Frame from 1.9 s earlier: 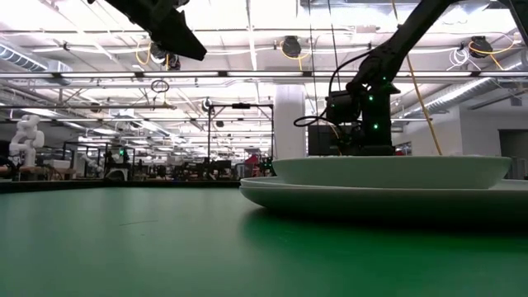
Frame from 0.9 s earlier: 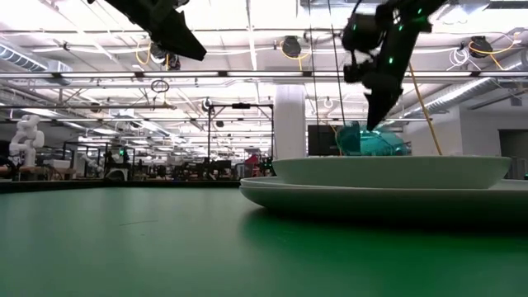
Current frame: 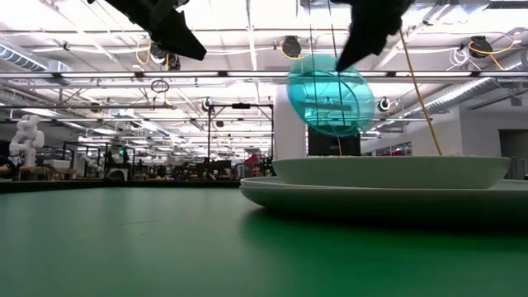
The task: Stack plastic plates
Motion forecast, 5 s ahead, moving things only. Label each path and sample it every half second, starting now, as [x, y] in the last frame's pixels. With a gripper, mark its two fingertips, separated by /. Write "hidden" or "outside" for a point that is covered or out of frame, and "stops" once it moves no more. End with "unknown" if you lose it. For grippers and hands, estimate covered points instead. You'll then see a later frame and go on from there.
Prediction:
translucent teal plate: [332, 96] [335, 102] [344, 111] [355, 136] [356, 163] stops
robot's left gripper: [203, 59]/[205, 54] [203, 59]/[205, 54] [202, 60]/[204, 55] [203, 59]/[205, 54] [203, 59]/[206, 53] [207, 52]/[210, 45] [218, 60]/[222, 52] [253, 96]/[260, 88] [274, 146]/[285, 141] [275, 172]/[288, 169] [268, 181]/[281, 179]
robot's right gripper: [337, 71]/[337, 71] [326, 62]/[326, 62] [351, 80]/[351, 80] [367, 96]/[363, 99] [385, 98]/[375, 101] [362, 114]/[355, 112] [345, 89]/[341, 90] [348, 21]/[346, 23] [355, 23]/[352, 25] [359, 44]/[358, 45] [359, 44]/[358, 45]

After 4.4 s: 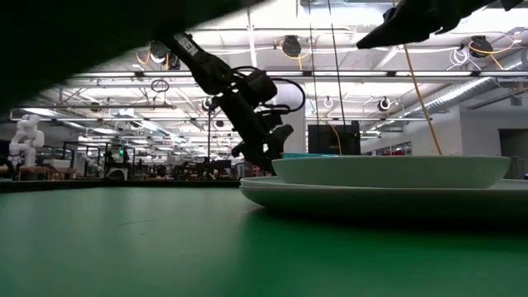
robot's left gripper: [273, 170]/[286, 168] [269, 178]/[283, 177] [265, 181]/[278, 179] [254, 186]/[267, 185] [252, 187]/[265, 185] [217, 184]/[227, 186] [219, 176]/[228, 179] [214, 188]/[224, 188] [221, 186]/[223, 186] [234, 161]/[235, 161] [242, 142]/[243, 141]
robot's right gripper: [359, 43]/[357, 43] [359, 44]/[358, 45] [359, 44]/[358, 45] [359, 44]/[358, 45] [359, 44]/[358, 45] [360, 45]/[358, 46] [361, 49]/[360, 49] [365, 55]/[363, 56] [362, 53]/[361, 55] [341, 103]/[344, 106] [317, 137]/[326, 143]

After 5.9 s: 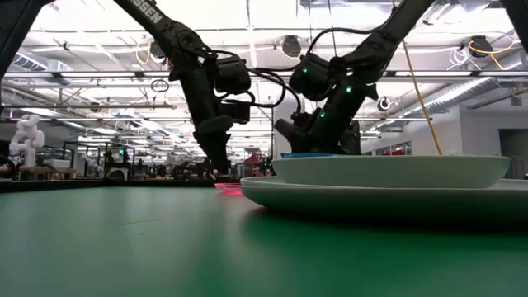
translucent pink plate: [259, 188] [258, 188] [252, 188] [259, 185] [261, 188] [256, 188] [254, 186] [256, 184] [280, 176] [320, 164] [360, 153]
robot's left gripper: [225, 173]/[226, 173] [230, 158]/[231, 158] [228, 86]/[228, 85] [219, 66]/[218, 65] [227, 148]/[227, 149] [226, 171]/[226, 171] [217, 193]/[217, 194] [219, 192]/[219, 193] [214, 151]/[215, 151] [172, 23]/[170, 21] [143, 22]/[140, 19]
robot's right gripper: [289, 181]/[301, 185] [284, 187]/[293, 190] [284, 185]/[285, 185] [286, 171]/[286, 171] [290, 172]/[294, 173] [294, 182]/[308, 188] [286, 181]/[300, 188] [278, 178]/[287, 183] [281, 174]/[282, 174] [318, 104]/[318, 105] [362, 146]/[362, 149]

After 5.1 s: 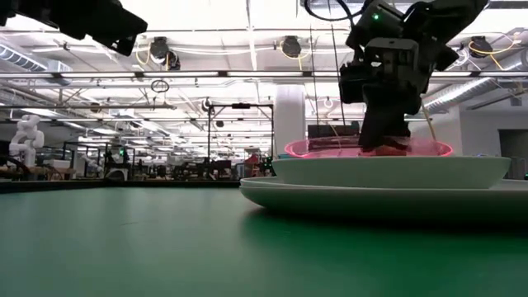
translucent pink plate: [368, 150] [365, 153] [362, 157] [360, 160] [360, 160] [360, 160] hidden hidden hidden hidden hidden
robot's left gripper: [145, 25]/[142, 23] [157, 44]/[155, 43] [138, 48]/[136, 47] [136, 57]/[135, 56] [138, 61]/[137, 60] stops
robot's right gripper: [358, 145]/[359, 150] [348, 108]/[349, 126] [358, 38]/[350, 50] [382, 62]/[372, 76] [359, 90]/[355, 95] [337, 145]/[337, 145] [353, 163]/[353, 163] [409, 144]/[409, 144] [411, 180]/[411, 180] [395, 167]/[395, 167] [388, 183]/[388, 183]

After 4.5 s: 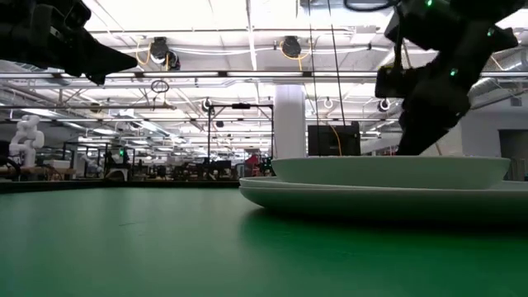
robot's left gripper: [137, 64]/[136, 62] [138, 64]/[136, 63] [137, 65]/[136, 64] [137, 68]/[136, 67] [137, 71]/[136, 69] [137, 71]/[136, 70] [137, 73]/[136, 72] stops
robot's right gripper: [393, 169]/[393, 169] [392, 183]/[392, 183] [359, 135]/[359, 135] [377, 97]/[377, 97] [404, 111]/[404, 111] [406, 110]/[405, 111] [400, 90]/[400, 90] [414, 84]/[414, 84] stops

